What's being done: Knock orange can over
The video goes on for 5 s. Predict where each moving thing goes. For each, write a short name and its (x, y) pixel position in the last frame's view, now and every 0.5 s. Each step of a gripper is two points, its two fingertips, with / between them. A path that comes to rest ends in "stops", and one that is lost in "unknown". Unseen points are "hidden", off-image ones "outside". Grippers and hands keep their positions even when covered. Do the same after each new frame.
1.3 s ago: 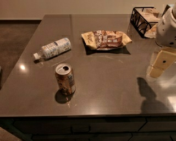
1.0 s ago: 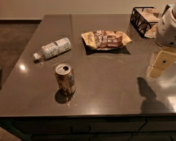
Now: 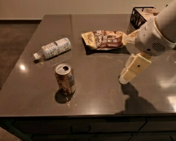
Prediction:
orange soda can: (65, 79) (65, 79) (65, 79) (65, 79) (65, 79) (65, 79) (65, 79) (66, 78) (70, 72) (84, 67) (94, 68)
robot gripper: (123, 81)/(124, 40) (115, 84)/(117, 43) (109, 87)/(112, 45) (93, 90)/(98, 49) (75, 92)/(86, 52) (62, 93)/(76, 54) (53, 88)/(66, 58) (53, 83)/(62, 63) (58, 75)/(65, 58) (73, 70)/(78, 54) (83, 71)/(87, 55)

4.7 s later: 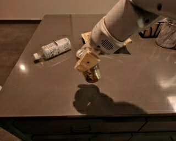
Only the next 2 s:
orange soda can: (89, 66) (97, 69) (102, 70) (103, 73) (102, 75)
robot gripper: (77, 69)/(82, 53) (87, 72)/(90, 56) (92, 75)/(95, 58) (93, 78)/(95, 61) (91, 82)/(94, 65)

